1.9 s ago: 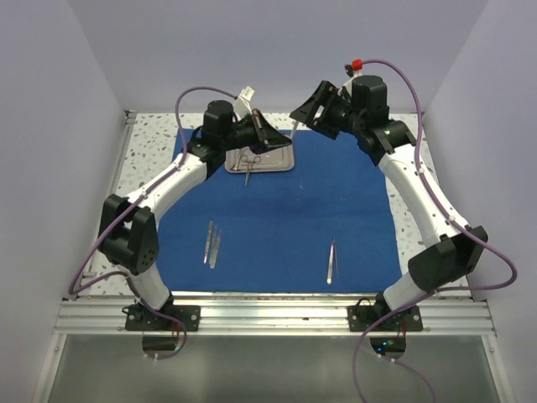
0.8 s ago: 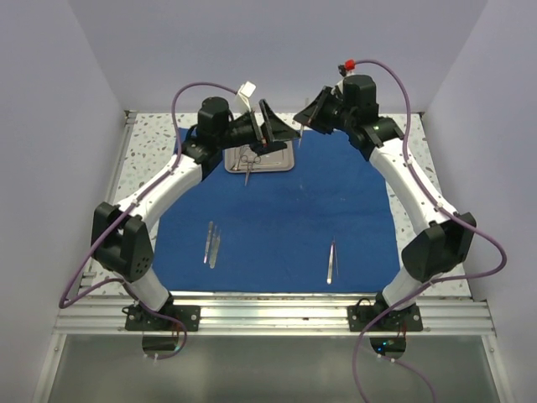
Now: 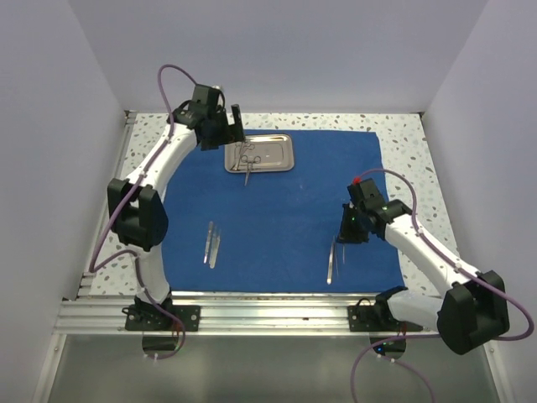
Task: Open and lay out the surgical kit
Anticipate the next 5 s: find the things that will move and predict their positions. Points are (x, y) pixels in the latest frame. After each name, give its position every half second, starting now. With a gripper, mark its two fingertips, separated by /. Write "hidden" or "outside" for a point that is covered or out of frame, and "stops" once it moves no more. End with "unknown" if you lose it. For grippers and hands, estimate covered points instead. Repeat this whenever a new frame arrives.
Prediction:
steel tweezers: (343, 245) (340, 260) stops
ring-handled steel forceps: (249, 168) (249, 168) (249, 168) (249, 168) (249, 168) (251, 167) (253, 159) (256, 217) (262, 240) stops
robot's left gripper: (219, 146)/(245, 140) (218, 144)/(244, 138) (220, 148)/(243, 146) (245, 163)/(267, 165) (243, 164)/(264, 166) (252, 165)/(254, 165) (255, 156)/(256, 156) (254, 207)/(255, 207) (256, 229)/(279, 228) (245, 143)/(266, 140) (224, 151)/(240, 150)
robot's right gripper: (339, 240)/(339, 240) (332, 245)/(348, 249) (336, 202)/(354, 206) (343, 204)/(362, 208) (345, 205)/(363, 209) (344, 207)/(362, 209) (341, 206)/(359, 207) (337, 203)/(355, 204) (333, 206)/(350, 207) (344, 196)/(362, 198) (354, 193)/(373, 195)

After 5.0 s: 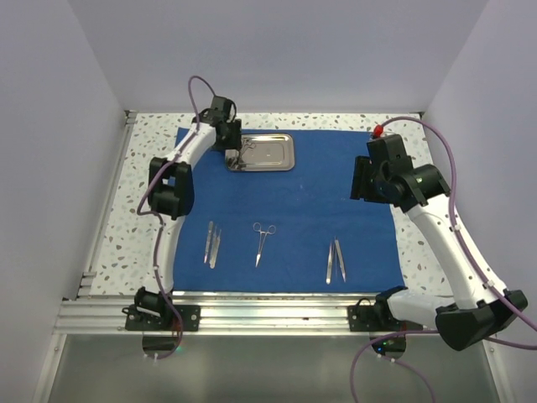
steel scissors: (243, 153) (249, 155) (249, 155) (249, 155) (248, 154) (247, 144) (246, 151) (246, 159) (260, 206) (269, 239) (270, 245)
robot's left gripper: (224, 151)/(240, 150) (228, 149)/(243, 151) (236, 146)/(249, 147) (240, 160)/(251, 162) (245, 159)/(245, 159) (246, 143)/(246, 143) (243, 161)/(244, 161) (248, 165)/(248, 165) (268, 196)/(268, 196) (264, 246)/(275, 247) (260, 188)/(286, 190)
robot's right gripper: (354, 193)/(373, 195) (350, 192)/(369, 194) (350, 192)/(369, 194) (351, 194)/(370, 196) (351, 195)/(370, 197) (349, 197)/(368, 200) (347, 198)/(365, 199) (349, 202)/(368, 204) (342, 189)/(360, 191) (324, 195)/(342, 195) (328, 192)/(347, 192)

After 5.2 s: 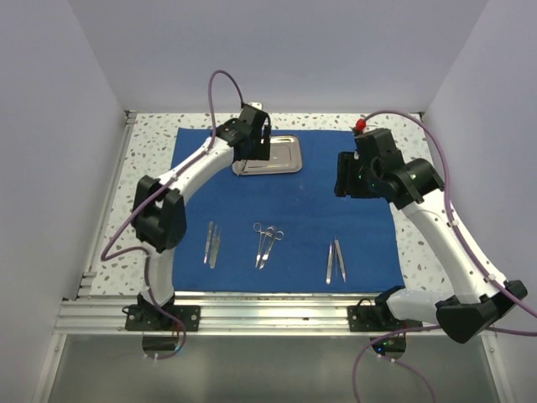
steel scissors: (246, 158) (246, 158) (246, 158) (243, 157) (241, 157) (242, 157) (240, 154) (241, 155) (254, 188) (274, 245) (289, 254)
robot's left gripper: (241, 155)/(264, 156) (237, 151)/(256, 155) (233, 161)/(248, 164) (225, 160)/(238, 162) (232, 158)/(245, 162) (234, 162)/(243, 165) (238, 162)/(238, 162) (236, 147)/(236, 147) (268, 202)/(268, 202) (282, 242)/(282, 242) (273, 243)/(304, 243)
robot's right gripper: (336, 189)/(355, 189) (349, 191)/(369, 192) (347, 190)/(367, 192) (346, 190)/(366, 192) (347, 191)/(366, 193) (350, 190)/(370, 193) (349, 189)/(369, 192) (345, 190)/(363, 193) (342, 199)/(360, 202) (337, 216)/(355, 216) (339, 220)/(364, 222)

